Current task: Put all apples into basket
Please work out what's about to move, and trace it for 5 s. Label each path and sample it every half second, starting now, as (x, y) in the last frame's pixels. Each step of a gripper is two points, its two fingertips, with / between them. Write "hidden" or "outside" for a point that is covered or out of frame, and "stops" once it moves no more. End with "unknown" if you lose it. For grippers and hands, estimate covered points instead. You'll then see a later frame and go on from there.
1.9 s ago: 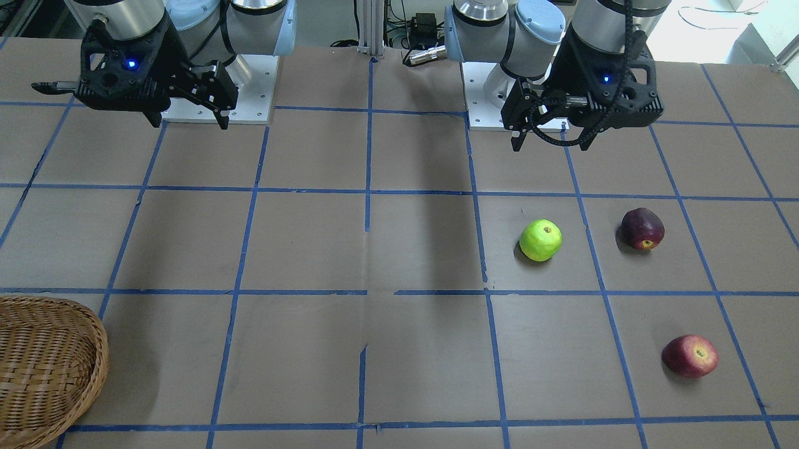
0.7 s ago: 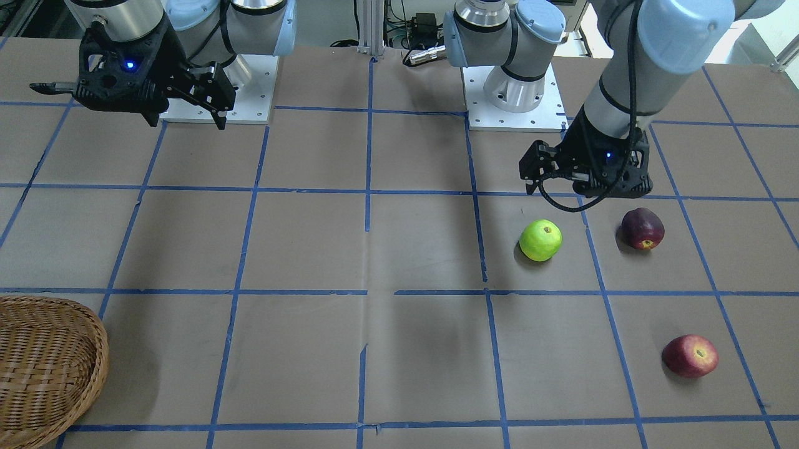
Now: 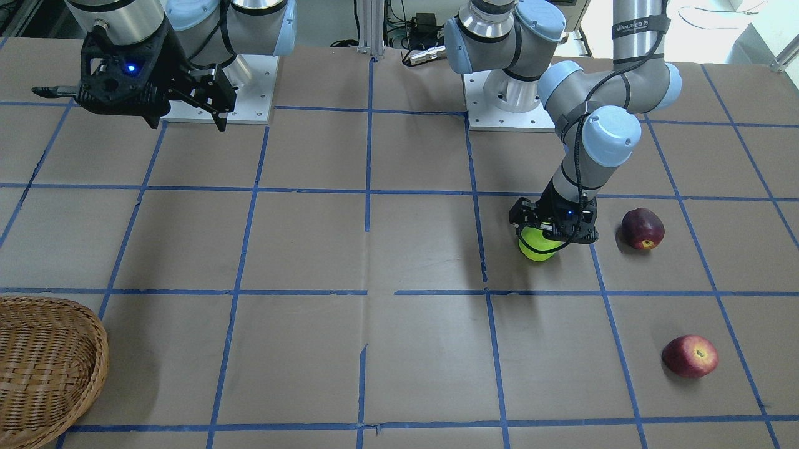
green apple: (541, 239) (513, 250) (485, 261) (455, 271) (415, 276) (375, 280) (370, 281) (370, 281) (370, 281) (371, 282) (352, 284)
robot's left gripper: (559, 237)/(518, 232) (557, 245)/(518, 242) (546, 251)/(510, 256) (461, 261)/(426, 278) (398, 264)/(366, 283) (386, 265)/(348, 288) (440, 257)/(396, 277) (568, 224)/(517, 231) (684, 216)/(631, 211) (696, 228)/(651, 221) (659, 232)/(619, 225)
robot's right gripper: (222, 128)/(161, 126) (220, 129)/(159, 127) (220, 131)/(159, 129) (223, 137)/(164, 134) (216, 155)/(158, 151) (213, 192)/(157, 187) (237, 209)/(182, 205) (316, 238)/(266, 229) (381, 257)/(335, 250) (391, 274)/(348, 268) (389, 284)/(350, 279)

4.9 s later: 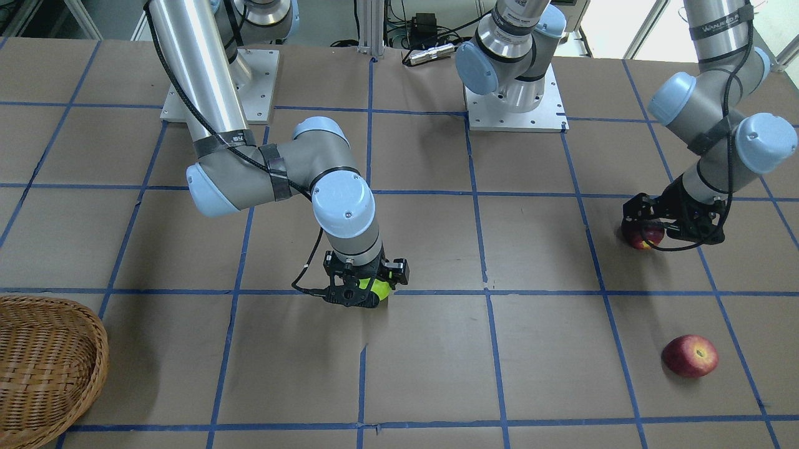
green apple: (372, 283) (301, 286) (208, 295) (64, 321) hidden hidden hidden hidden hidden hidden hidden
dark purple apple: (642, 228) (642, 230) (617, 238) (528, 257) (448, 270) (375, 277) (365, 277) stops
robot's left gripper: (667, 231)/(626, 225) (651, 235)/(613, 228) (647, 240)/(615, 238) (566, 264)/(532, 271) (423, 266)/(393, 282) (376, 270)/(345, 284) (403, 265)/(360, 281) (561, 280)/(507, 286) (715, 321)/(659, 311) (735, 363)/(682, 349) (715, 369)/(668, 355)
robot's right gripper: (393, 282)/(350, 277) (365, 281)/(326, 274) (229, 304)/(184, 288) (60, 327)/(9, 317) outside outside outside (140, 300)/(80, 309) (311, 261)/(261, 283) (370, 253)/(329, 275) (380, 250)/(341, 272)

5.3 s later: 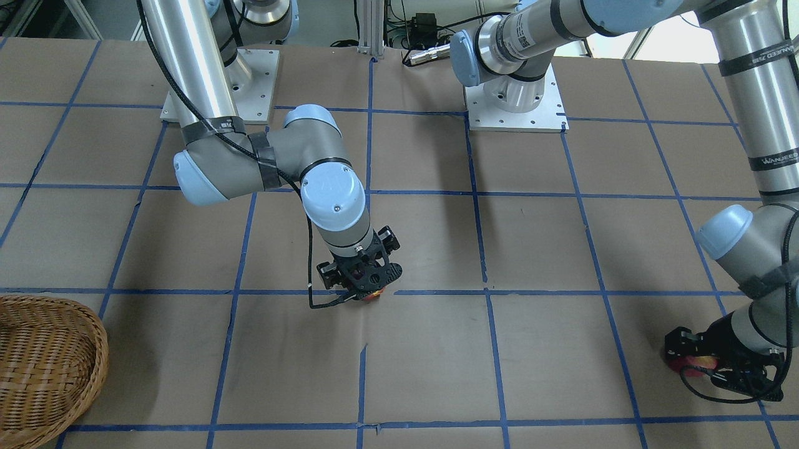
dark purple apple: (365, 277) (270, 291) (176, 305) (83, 321) (1, 349) stops
red apple: (689, 355) (597, 324) (505, 293) (419, 266) (368, 272) (369, 274) stops
robot's left gripper: (707, 366)/(669, 355) (678, 324)/(640, 322) (567, 278)/(531, 286) (426, 257)/(393, 272) (383, 264)/(351, 280) (399, 262)/(356, 280) (456, 201)/(406, 214) (535, 150)/(477, 149) (575, 148)/(516, 145) (581, 146)/(521, 142) (582, 146)/(522, 143)
robot's right gripper: (383, 258)/(345, 280) (378, 275)/(347, 292) (293, 290)/(252, 302) (113, 321)/(63, 323) (28, 349)/outside (18, 357)/outside (34, 333)/outside (172, 302)/(111, 313) (318, 276)/(266, 282) (382, 270)/(335, 271) (392, 273)/(348, 273)

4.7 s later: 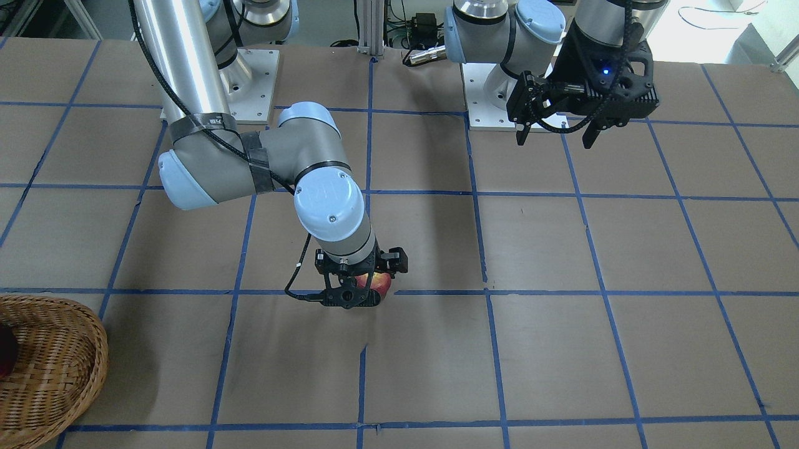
red apple: (371, 277) (371, 281) (372, 285) (290, 298) (175, 315) (100, 328) (78, 335) (56, 343) (47, 346) stops
robot's right gripper: (390, 271)/(345, 272) (392, 274)/(348, 274) (393, 278)/(352, 278) (380, 286)/(341, 286) (242, 319)/(197, 315) (89, 329)/(38, 327) (57, 346)/(9, 344) (70, 351)/(24, 350) (73, 350)/(22, 349) (60, 319)/outside (118, 232)/(52, 225)

